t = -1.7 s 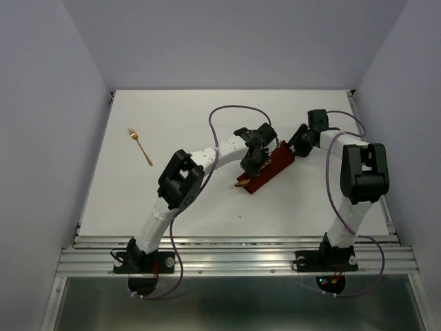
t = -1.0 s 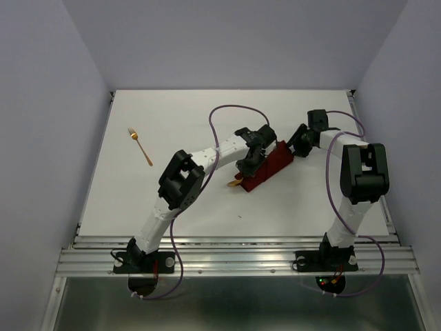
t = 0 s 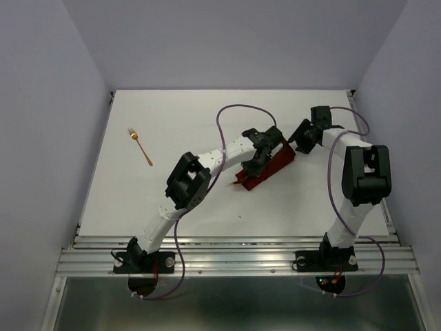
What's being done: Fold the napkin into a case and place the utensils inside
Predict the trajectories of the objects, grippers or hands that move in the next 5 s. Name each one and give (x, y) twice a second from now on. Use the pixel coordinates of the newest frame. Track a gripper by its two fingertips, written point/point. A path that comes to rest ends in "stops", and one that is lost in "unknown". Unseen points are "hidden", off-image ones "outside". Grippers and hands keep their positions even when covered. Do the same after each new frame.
dark red napkin: (265, 165) (266, 165) (266, 164) (263, 164) (262, 165) (262, 165) (261, 166) (259, 167) (254, 168) stops
robot's left gripper: (250, 175)/(250, 175) (250, 175)/(250, 175) (251, 175)/(251, 175) (246, 172)/(251, 177) (253, 166)/(258, 170) (246, 172)/(251, 175) (247, 177)/(248, 177) (246, 177)/(246, 177) (249, 176)/(249, 176) (249, 168)/(249, 168) (251, 166)/(251, 166)
robot's right gripper: (289, 142)/(297, 148) (288, 140)/(294, 145) (283, 140)/(288, 146) (282, 141)/(288, 147) (281, 142)/(288, 148) (281, 142)/(288, 148) (281, 142)/(288, 148) (278, 142)/(285, 147) (268, 141)/(275, 145) stops

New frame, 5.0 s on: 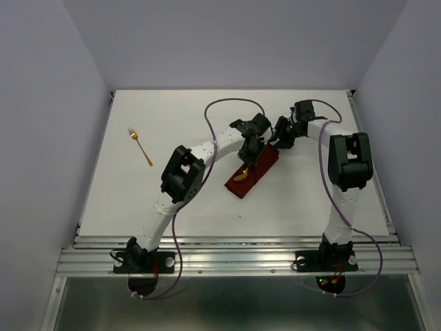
gold fork: (140, 146) (140, 146) (140, 146) (140, 146) (140, 146) hidden hidden hidden (158, 135) (160, 135) (163, 135)
robot's left gripper: (251, 166)/(251, 166) (248, 165)/(251, 166) (240, 160)/(250, 166) (181, 142)/(194, 142) (134, 161)/(147, 154) (151, 144)/(163, 138) (161, 121)/(173, 118) (140, 119)/(152, 114) (149, 135)/(158, 131) (160, 143)/(169, 140) (164, 140)/(164, 140)
robot's right gripper: (266, 143)/(274, 147) (265, 142)/(274, 148) (272, 140)/(287, 149) (293, 138)/(310, 149) (286, 143)/(303, 154) (283, 146)/(299, 157) (282, 148)/(298, 159) (279, 151)/(296, 161) (274, 153)/(291, 163) stops

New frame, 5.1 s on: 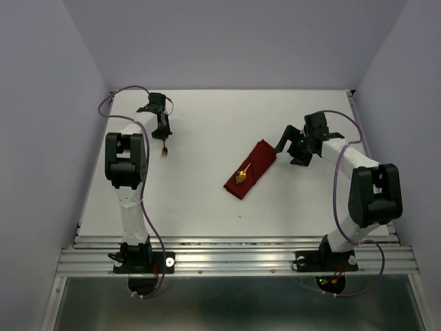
gold fork: (164, 135) (183, 156) (201, 163) (222, 179) (231, 188) (234, 187) (240, 182) (245, 178) (248, 176) stops
robot's left gripper: (165, 140)/(165, 140) (183, 158)/(183, 158) (203, 163)/(203, 163) (223, 180)/(223, 180) (234, 189)/(234, 189) (234, 187)/(234, 187) (241, 183)/(241, 183) (247, 180)/(247, 180) (252, 177)/(252, 177) stops
robot's right gripper: (272, 152)/(289, 162) (272, 152)/(289, 162) (271, 144)/(287, 154) (269, 139)/(280, 145) (266, 141)/(274, 145) (265, 142)/(273, 146) (265, 143)/(273, 148) (264, 143)/(272, 148) stops

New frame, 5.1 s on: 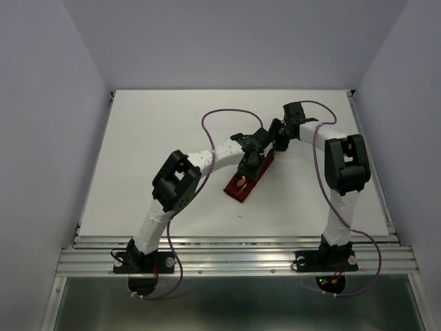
robot's left gripper: (249, 178)/(253, 180) (248, 181)/(251, 182) (251, 178)/(251, 178) (252, 178)/(252, 178) (249, 177)/(253, 179) (246, 180)/(249, 182) (248, 182)/(248, 182) (252, 179)/(252, 179) (251, 179)/(253, 181) (242, 181)/(245, 182) (237, 180)/(237, 181)
robot's right gripper: (261, 145)/(270, 149) (261, 145)/(269, 150) (260, 145)/(269, 150) (259, 145)/(268, 150) (259, 145)/(268, 150) (258, 146)/(266, 150) (257, 146)/(266, 151) (257, 146)/(266, 151) (258, 147)/(269, 152) (266, 141)/(280, 148) (273, 159)/(288, 165)

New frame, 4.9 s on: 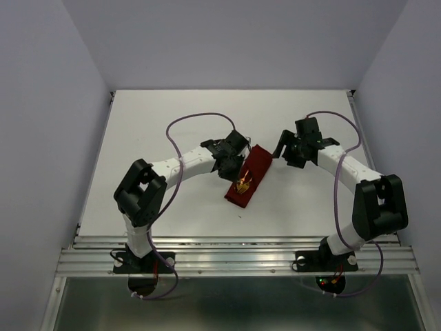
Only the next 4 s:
robot's left gripper: (236, 181)/(236, 181) (236, 184)/(239, 185) (234, 184)/(240, 186) (241, 181)/(246, 183) (243, 187)/(250, 189) (246, 189)/(252, 191) (249, 191)/(255, 193) (246, 168)/(252, 171) (205, 136)/(212, 136)
robot's right gripper: (272, 156)/(287, 163) (272, 162)/(288, 169) (272, 163)/(289, 170) (272, 163)/(289, 171) (272, 164)/(290, 171) (272, 164)/(290, 171) (272, 164)/(291, 172) (290, 154)/(311, 165) (313, 153)/(334, 167)

